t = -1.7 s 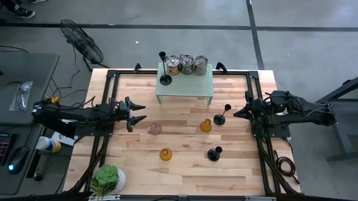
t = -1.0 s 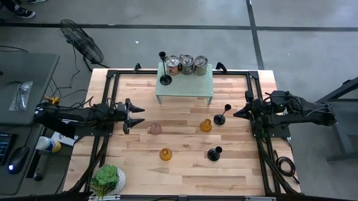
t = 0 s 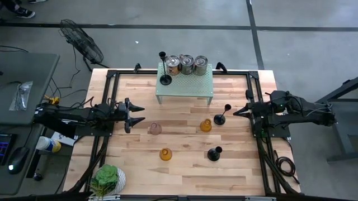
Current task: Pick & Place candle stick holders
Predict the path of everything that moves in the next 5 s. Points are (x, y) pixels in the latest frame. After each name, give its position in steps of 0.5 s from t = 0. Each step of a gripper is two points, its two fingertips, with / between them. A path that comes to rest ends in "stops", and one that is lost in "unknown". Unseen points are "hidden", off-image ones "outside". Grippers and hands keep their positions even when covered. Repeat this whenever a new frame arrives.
medium black candlestick holder: (222, 115) (222, 115) (222, 115) (222, 115) (222, 115) (222, 115) (222, 115) (222, 115) (224, 112) (224, 108) (216, 95)
robot's right gripper: (233, 114)/(233, 114) (233, 114)/(233, 114) (236, 108)/(236, 108) (237, 116)/(238, 114) (226, 124)/(227, 118) (224, 117)/(227, 110) (220, 114)/(223, 108) (220, 113)/(221, 110) (221, 111)/(221, 111) (226, 101)/(226, 101) (215, 87)/(215, 87)

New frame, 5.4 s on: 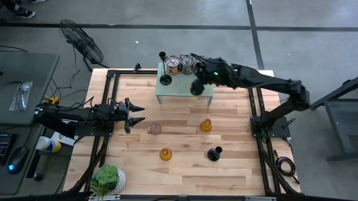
medium black candlestick holder: (199, 80) (190, 75) (186, 72) stops
robot's right gripper: (196, 74)/(196, 74) (183, 65)/(183, 65) (183, 64)/(183, 64) (183, 64)/(183, 64) (183, 63)/(183, 63) (182, 63)/(183, 63) (182, 64)/(183, 64) (182, 65)/(182, 64) (182, 64)/(183, 63) (180, 66)/(185, 62) (181, 70)/(188, 64)

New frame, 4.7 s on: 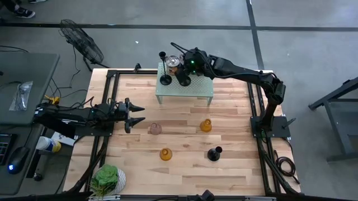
short black candlestick holder: (215, 154) (215, 154) (215, 154) (215, 154) (215, 154) (215, 154) (215, 154) (215, 155) (214, 156) (209, 157) (208, 136)
robot's right gripper: (179, 67)/(186, 62) (182, 74)/(189, 68) (202, 92)/(208, 85) (232, 129)/(235, 121) (236, 162)/(235, 153) (220, 160)/(219, 150) (211, 160)/(211, 151) (212, 158)/(212, 154) (213, 156)/(213, 156) (208, 155)/(208, 155) (207, 135)/(207, 135)

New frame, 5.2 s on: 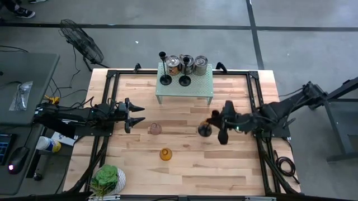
short black candlestick holder: (208, 125) (207, 106) (206, 87) (206, 75) stops
robot's right gripper: (208, 121)/(208, 121) (207, 96)/(207, 96) (206, 78)/(206, 78) (204, 72)/(204, 72) (206, 69)/(206, 69) (205, 69)/(205, 69) (204, 69)/(204, 69) (204, 70)/(205, 69) (203, 70)/(206, 68) (203, 84)/(209, 79) (212, 109)/(216, 103)

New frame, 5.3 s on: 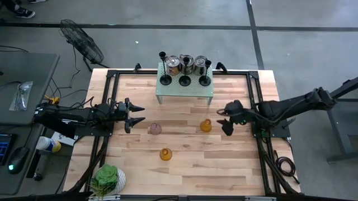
amber glass candle holder: (206, 126) (206, 126) (206, 126) (206, 126) (206, 126) (206, 126) (206, 125) (206, 125) (205, 125) (203, 126) (202, 117)
robot's right gripper: (216, 121)/(219, 114) (214, 132)/(216, 125) (209, 132)/(214, 120) (204, 132)/(209, 121) (201, 130)/(206, 119) (201, 126)/(206, 118) (202, 125)/(205, 119) (202, 124)/(205, 120) (203, 124)/(205, 120) (200, 124)/(202, 121) (196, 116)/(199, 113)

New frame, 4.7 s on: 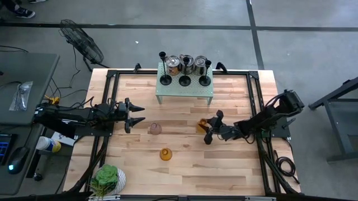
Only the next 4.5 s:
amber glass candle holder: (202, 126) (201, 111) (202, 98) (202, 91) (202, 88) stops
robot's right gripper: (198, 124)/(200, 121) (197, 110)/(200, 106) (199, 94)/(202, 91) (201, 86)/(204, 84) (199, 85)/(203, 83) stops

